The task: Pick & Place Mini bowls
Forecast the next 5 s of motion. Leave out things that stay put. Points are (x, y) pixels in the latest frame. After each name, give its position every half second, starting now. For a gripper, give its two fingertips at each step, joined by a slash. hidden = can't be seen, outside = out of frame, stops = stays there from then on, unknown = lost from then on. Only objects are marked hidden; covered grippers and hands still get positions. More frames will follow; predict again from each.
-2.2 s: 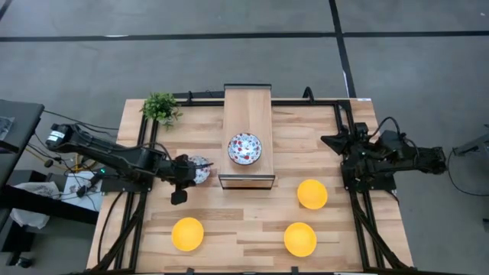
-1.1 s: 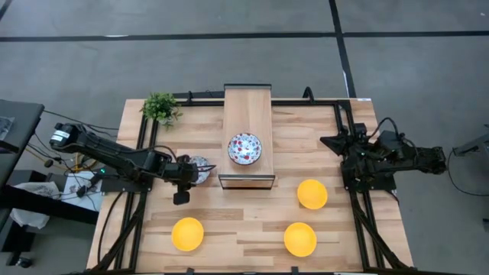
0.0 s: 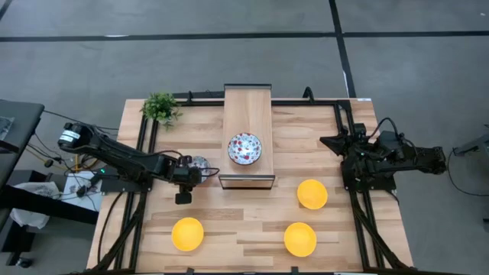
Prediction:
floral patterned bowl: (196, 170) (196, 168) (196, 167) (195, 166) (193, 164) (194, 160) (198, 151) (226, 148) (236, 142) (242, 141) (244, 145)
robot's left gripper: (196, 180)/(195, 186) (197, 179)/(197, 184) (197, 180)/(197, 182) (198, 180)/(198, 180) (197, 177)/(197, 177) (193, 175)/(193, 175) (199, 166)/(199, 166) (225, 165)/(225, 165) (239, 158)/(239, 158) stops

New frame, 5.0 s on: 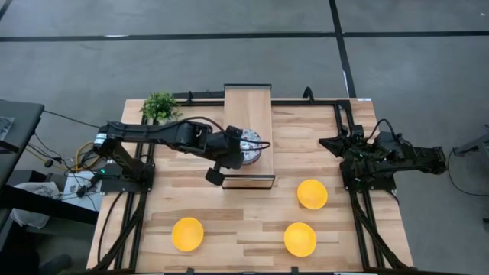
robot's left gripper: (239, 159)/(239, 160) (241, 160)/(241, 160) (239, 161)/(239, 161) (241, 160)/(241, 162) (242, 158)/(240, 163) (240, 154)/(237, 162) (244, 154)/(242, 160) (244, 149)/(243, 156) (212, 155)/(212, 162) (193, 185)/(193, 191) (185, 204)/(184, 210)

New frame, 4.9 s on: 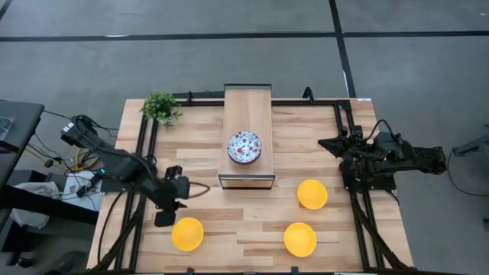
yellow bowl: (187, 234) (187, 234) (187, 234) (187, 234) (187, 234) (187, 234) (188, 233) (188, 233) (189, 231) (189, 227) (189, 220)
robot's left gripper: (187, 200)/(186, 207) (182, 215)/(179, 221) (182, 231)/(179, 237) (178, 240)/(174, 246) (176, 244)/(172, 250) (181, 244)/(177, 249) (181, 242)/(177, 247) (182, 242)/(178, 247) (182, 242)/(179, 246) (181, 245)/(181, 245) (183, 237)/(183, 237)

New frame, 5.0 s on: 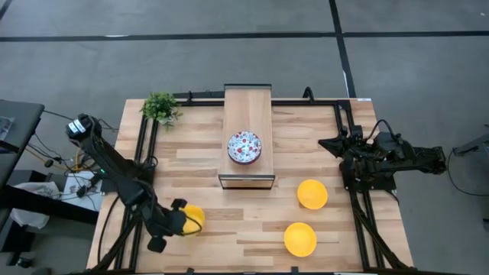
yellow bowl: (189, 220) (198, 197) (208, 164) (229, 132) (239, 105) (245, 90) (253, 85) (257, 93) (253, 91) (251, 81) (249, 83)
robot's left gripper: (184, 236)/(183, 236) (197, 211)/(197, 211) (208, 182)/(208, 182) (232, 151)/(232, 151) (245, 123)/(245, 123) (244, 101)/(244, 101) (256, 103)/(256, 103) (256, 105)/(256, 106) (245, 108)/(245, 108) (248, 91)/(248, 91) (247, 104)/(247, 105)

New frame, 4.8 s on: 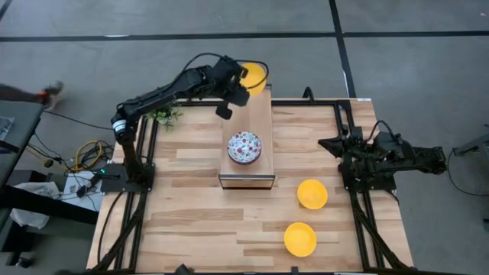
yellow bowl: (250, 79) (249, 88) (248, 95) (248, 98) (248, 102) stops
robot's left gripper: (246, 96)/(246, 96) (247, 108)/(247, 108) (243, 113)/(243, 113) (243, 115)/(243, 115) (245, 116)/(245, 116) (246, 117)/(246, 117) (246, 116)/(246, 117) (247, 115)/(245, 118) (245, 111)/(244, 114) (238, 106)/(238, 109) (229, 102)/(229, 105)

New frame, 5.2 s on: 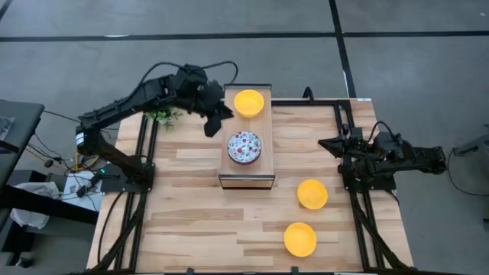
robot's left gripper: (232, 113)/(233, 116) (223, 132)/(223, 135) (208, 143)/(208, 146) (206, 153)/(205, 156) (193, 151)/(192, 154) stops
robot's right gripper: (317, 142)/(317, 142) (317, 142)/(317, 142) (320, 138)/(320, 138) (324, 145)/(324, 145) (317, 148)/(317, 148) (304, 148)/(304, 148) (303, 160)/(303, 160) (310, 187)/(310, 187) (301, 196)/(301, 196) (302, 198)/(302, 198) (302, 204)/(304, 197)

